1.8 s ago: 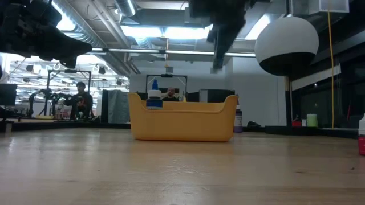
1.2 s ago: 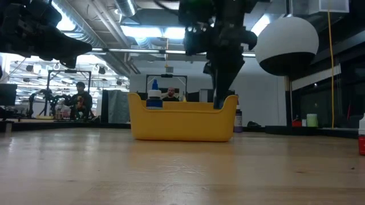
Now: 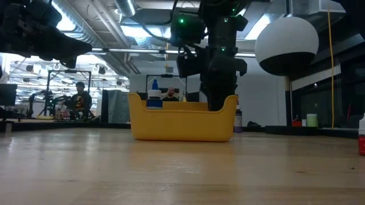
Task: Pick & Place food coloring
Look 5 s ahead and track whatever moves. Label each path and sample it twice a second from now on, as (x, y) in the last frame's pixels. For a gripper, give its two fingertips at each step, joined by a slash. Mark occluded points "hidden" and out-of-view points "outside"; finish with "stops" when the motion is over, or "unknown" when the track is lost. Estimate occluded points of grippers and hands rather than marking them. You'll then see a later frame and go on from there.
robot's right gripper: (215, 122)/(213, 123) (215, 125)/(214, 125) (216, 129)/(215, 129) (220, 115)/(218, 116) (216, 55)/(215, 59) (317, 6)/(305, 18) outside/(348, 8) outside outside/(358, 125) outside/(360, 142) outside

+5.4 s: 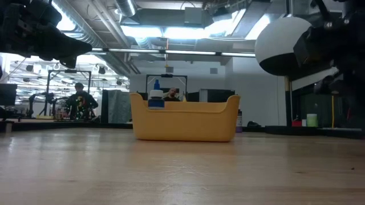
red food coloring bottle: hidden (335, 35) (277, 12) (228, 26) (201, 59) (197, 85) hidden hidden hidden hidden hidden
robot's right gripper: outside (357, 43)/(346, 49) (283, 5)/(279, 12) (225, 12)/(222, 18) (198, 62)/(197, 65) (195, 91)/(194, 93) (192, 120)/(192, 121) (195, 126)/(195, 126) (194, 126)/(195, 126) (195, 126)/(195, 126) (193, 117)/(194, 117)

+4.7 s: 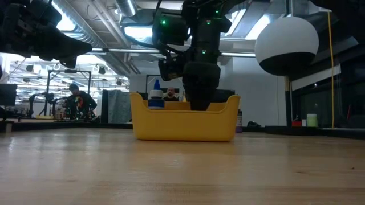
robot's right gripper: (195, 126)/(195, 126) (193, 96)/(194, 99) outside/(216, 10) outside outside outside outside/(358, 82) outside outside outside outside

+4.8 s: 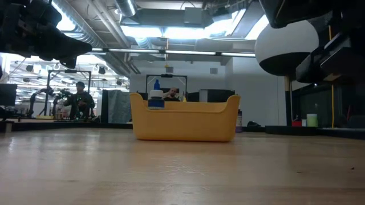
white-labelled dark food coloring bottle: hidden hidden (344, 7) (279, 8) (219, 29) (196, 65) (183, 99) (182, 110) (184, 115) hidden hidden
robot's right gripper: outside outside outside outside/(295, 8) (218, 22)/(216, 28) (195, 77)/(192, 79) (186, 101)/(184, 102) (186, 113)/(184, 114) (187, 115)/(185, 115) (185, 115)/(184, 115) (186, 121)/(184, 122)

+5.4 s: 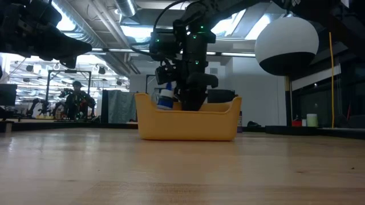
robot's right gripper: (188, 124)/(187, 124) (190, 124)/(189, 124) (187, 120)/(185, 120) (182, 101)/(180, 102) (171, 38)/(170, 43) outside/(208, 6) outside (246, 12)/(244, 18) (217, 41)/(219, 44) (223, 81)/(226, 81) (234, 94)/(238, 92)

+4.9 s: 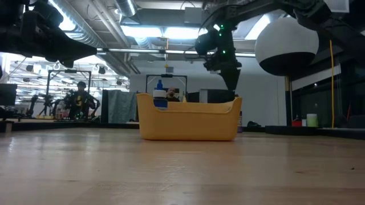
purple food coloring bottle: (237, 117) (237, 117) (237, 117) (237, 117) (238, 117) (232, 99) (220, 68) (211, 36) (211, 9) (206, 18) (188, 50)
robot's right gripper: (231, 91)/(234, 89) (243, 104)/(246, 102) (237, 107)/(240, 104) (234, 107)/(237, 105) (239, 111)/(242, 110) (239, 111)/(241, 109) (209, 76)/(211, 77) (221, 27)/(220, 31) outside (223, 6)/(219, 12) (200, 44)/(195, 47)

